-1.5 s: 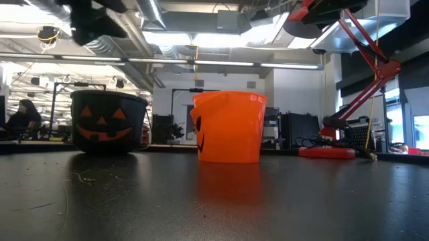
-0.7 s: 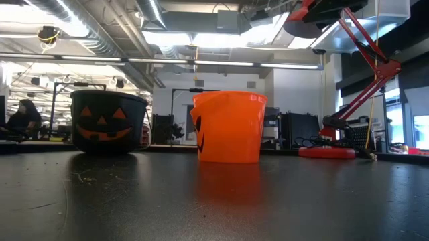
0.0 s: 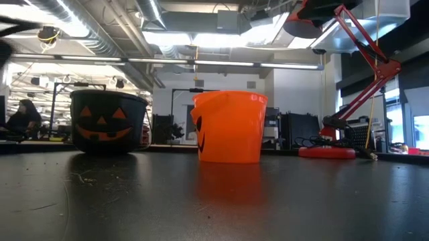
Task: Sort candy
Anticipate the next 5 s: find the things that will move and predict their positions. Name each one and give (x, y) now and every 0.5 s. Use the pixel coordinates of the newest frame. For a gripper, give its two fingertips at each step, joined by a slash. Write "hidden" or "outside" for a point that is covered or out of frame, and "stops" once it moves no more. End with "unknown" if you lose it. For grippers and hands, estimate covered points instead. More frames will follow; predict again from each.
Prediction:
left gripper: outside outside (5, 157)/(12, 153) (11, 144)/(18, 142) (8, 153)/(15, 151) (11, 159)/(17, 155) (35, 145)/(39, 143) (78, 104)/(82, 108) (38, 124)/(53, 119) outside outside

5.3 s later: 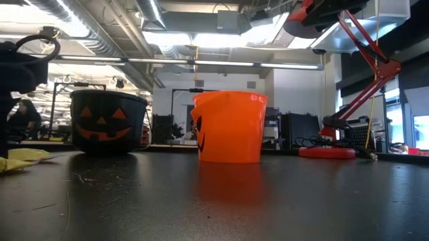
yellow candy packet: (24, 155) hidden hidden hidden hidden hidden hidden hidden (242, 1) (272, 2) (345, 5)
left gripper: (1, 162)/(5, 157) (59, 96)/(62, 93) (117, 31)/(118, 30) outside outside (222, 0)/(220, 0) (236, 0)/(232, 1) (239, 0)/(235, 3) (239, 0)/(235, 4) (239, 0)/(234, 6) (239, 0)/(231, 8)
right gripper: (308, 7)/(302, 21) (306, 7)/(301, 20) (305, 7)/(299, 20) (295, 3)/(290, 13) (280, 0)/(277, 3) (272, 0)/(269, 0) (265, 0)/(262, 0) (256, 0)/(254, 0) (251, 0)/(249, 0) (275, 0)/(273, 1) (347, 0)/(344, 3)

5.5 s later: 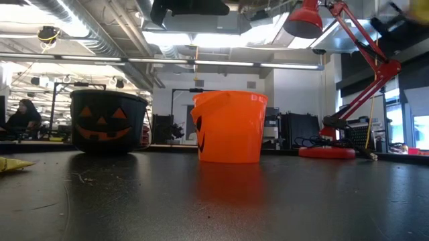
purple Halloween bucket: hidden hidden hidden hidden hidden hidden hidden hidden hidden (417, 120) (408, 123)
left gripper: (238, 0)/(229, 11) (239, 0)/(229, 12) (241, 0)/(230, 13) (241, 4)/(229, 17) (240, 8)/(228, 21) (240, 11)/(227, 24) (238, 14)/(225, 27) (235, 20)/(223, 32) (235, 20)/(223, 32) (234, 20)/(223, 32) (220, 26)/(212, 39)
right gripper: (419, 0)/(414, 5) outside outside outside outside outside outside outside outside (420, 90)/(417, 90) (403, 68)/(389, 70)

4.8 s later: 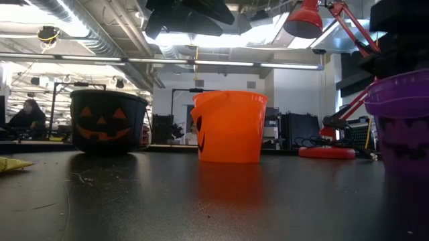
yellow and purple candy packet: (9, 164) (9, 164) (9, 164) (10, 164) (11, 163) (11, 163) (11, 163) (12, 164) (27, 162) (37, 160) (38, 160)
left gripper: (234, 21)/(223, 33) (200, 35)/(196, 48) (62, 87)/(64, 89) outside outside (0, 138)/(2, 131) (0, 144)/(2, 138) (0, 164)/(0, 157) (0, 148)/(23, 148) (72, 74)/(95, 83) (105, 55)/(114, 65)
right gripper: (406, 90)/(399, 88) (399, 33)/(375, 42) (397, 25)/(373, 39) (395, 26)/(372, 38) (389, 26)/(370, 33) (386, 23)/(367, 33) (386, 23)/(367, 33) (386, 23)/(367, 33) (383, 22)/(365, 32) (371, 11)/(357, 19) (362, 0)/(350, 8)

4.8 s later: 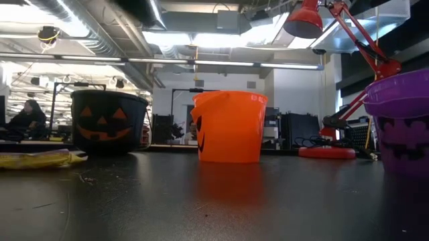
yellow and purple candy packet: (38, 160) (38, 160) (38, 159) (38, 158) (48, 158) (52, 159) (52, 159) (52, 159) (65, 159) (85, 156) (139, 102)
left gripper: (144, 10)/(151, 23) (47, 122)/(59, 128) (28, 164)/(42, 153) (39, 158)/(49, 151) (75, 125)/(80, 125) (74, 115)/(77, 115) (82, 86)/(87, 83) (65, 129)/(70, 124) (65, 164)/(69, 157) (85, 163)/(88, 155) (141, 102)/(139, 98)
right gripper: (362, 0)/(350, 8) (362, 0)/(350, 9) (362, 0)/(350, 9) (362, 0)/(350, 9) (361, 0)/(349, 10) (361, 0)/(349, 11) (361, 0)/(349, 11) (365, 7)/(348, 16) (369, 13)/(348, 19) stops

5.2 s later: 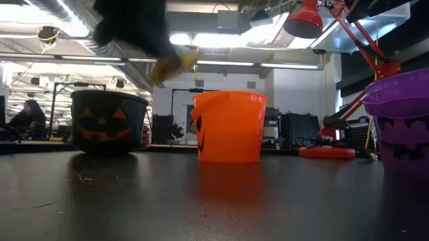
yellow and purple candy packet: (172, 67) (227, 5) (249, 13) (271, 20) (271, 21) (269, 23) (287, 15) (382, 24) (414, 44) (418, 61) hidden
left gripper: (176, 63)/(172, 62) (229, 0)/(225, 0) (253, 6)/(247, 11) (278, 11)/(269, 21) (276, 12)/(269, 22) (275, 13)/(267, 23) (277, 5)/(266, 19) (255, 0)/(243, 10) (255, 3)/(242, 13) (255, 3)/(242, 13) outside
right gripper: (369, 13)/(348, 20) (350, 0)/(335, 13) (327, 0)/(317, 7) (305, 0)/(298, 0) (291, 1)/(286, 13) (280, 7)/(278, 13) (302, 1)/(299, 8) (387, 5)/(383, 11) (422, 24)/(417, 28) (428, 37)/(416, 43) (428, 21)/(413, 31)

